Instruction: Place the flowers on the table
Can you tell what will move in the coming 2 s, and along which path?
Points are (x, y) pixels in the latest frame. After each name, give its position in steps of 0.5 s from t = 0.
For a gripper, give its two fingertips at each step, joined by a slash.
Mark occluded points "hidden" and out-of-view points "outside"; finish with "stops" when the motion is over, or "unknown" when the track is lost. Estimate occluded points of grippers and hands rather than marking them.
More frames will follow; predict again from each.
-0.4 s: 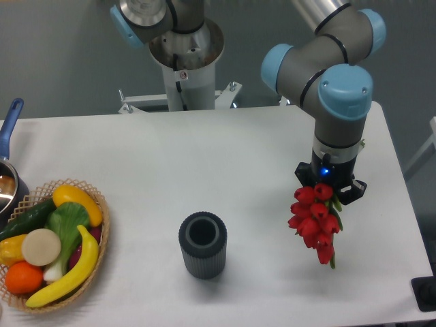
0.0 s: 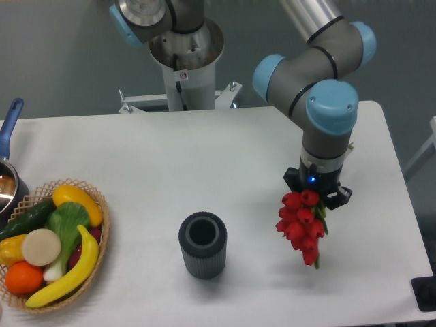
bouquet of red tulips: (309, 215) (294, 222) (262, 219) stops
gripper: (318, 209)/(308, 206) (307, 219)/(289, 211) (310, 219)/(275, 204) (317, 211)/(280, 197) (321, 190)/(289, 171)

